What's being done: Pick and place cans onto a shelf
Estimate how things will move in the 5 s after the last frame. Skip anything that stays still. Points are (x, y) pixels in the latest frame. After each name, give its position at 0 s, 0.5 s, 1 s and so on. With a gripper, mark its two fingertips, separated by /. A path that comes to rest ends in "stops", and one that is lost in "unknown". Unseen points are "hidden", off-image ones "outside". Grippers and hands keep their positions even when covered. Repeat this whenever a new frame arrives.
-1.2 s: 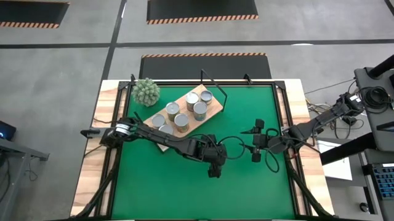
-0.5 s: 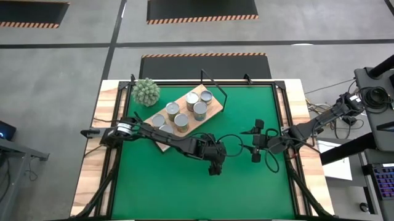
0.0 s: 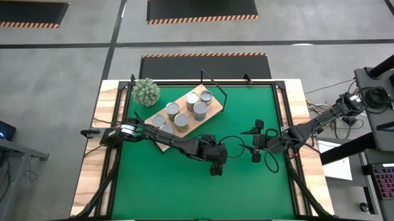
robot's left gripper: (218, 149)/(221, 162) (217, 147)/(220, 158) (218, 109)/(224, 119) (215, 105)/(221, 114) (215, 103)/(221, 112) (213, 100)/(220, 110) (211, 99)/(218, 110) (207, 99)/(214, 109) (212, 103)/(217, 114) (215, 106)/(215, 106) (221, 107)/(221, 107)

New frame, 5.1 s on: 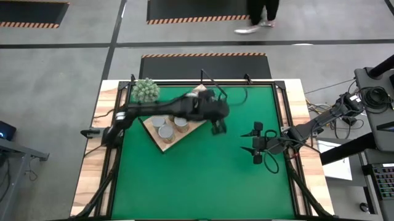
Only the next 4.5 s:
robot's left gripper: (222, 110)/(222, 110) (197, 144)/(197, 144) (165, 130)/(165, 130) (157, 130)/(157, 130) (153, 131)/(153, 131) stops
robot's right gripper: (240, 146)/(240, 137) (240, 150)/(239, 140) (249, 132)/(250, 122) (251, 127)/(253, 117) stops

